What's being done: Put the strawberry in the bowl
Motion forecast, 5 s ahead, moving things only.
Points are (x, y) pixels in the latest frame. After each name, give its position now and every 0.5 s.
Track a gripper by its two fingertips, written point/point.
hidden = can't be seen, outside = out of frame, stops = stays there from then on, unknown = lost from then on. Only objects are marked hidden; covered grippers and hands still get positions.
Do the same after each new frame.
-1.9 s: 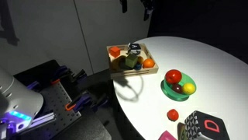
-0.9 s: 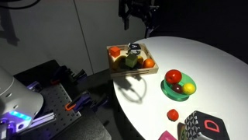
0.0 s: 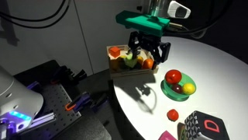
black patterned cube with red letter D: (206, 129) (206, 129) (206, 129) (206, 129) (206, 129) (206, 129) (206, 129) (206, 129) (207, 130) (208, 132) (208, 134)
gripper: (152, 69)/(134, 59) (161, 86)/(143, 75) (174, 99)/(156, 85) (184, 105)/(165, 90) (177, 105)/(162, 89) (177, 106)/(163, 90) (178, 106)/(164, 90) (178, 109)/(164, 92) (179, 112)/(165, 95) (182, 117)/(168, 100) (182, 120)/(169, 103)

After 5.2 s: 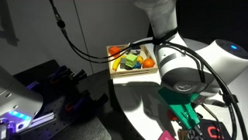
red strawberry: (173, 115) (173, 115) (174, 115) (175, 113) (180, 107) (186, 98) (191, 87) (191, 77) (187, 76) (183, 79) (183, 79)
gripper: (182, 121)/(168, 104) (181, 123)/(167, 106) (178, 121)/(170, 110) (180, 119)/(172, 109) (184, 114)/(176, 104) (191, 104)/(183, 95) (197, 92)/(188, 84) (196, 81)/(188, 74) (193, 78)/(186, 71) (196, 81)/(185, 71) (203, 81)/(188, 68)

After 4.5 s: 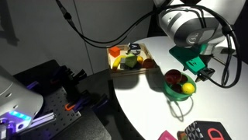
gripper: (196, 81)/(185, 71) (202, 81)/(188, 68) (201, 80)/(186, 65) (201, 78)/(182, 63) (194, 64)/(174, 51) (184, 49)/(165, 39) (172, 42)/(155, 33) (170, 43)/(153, 34) (170, 43)/(153, 34) (165, 41)/(150, 32) (154, 39)/(139, 29)

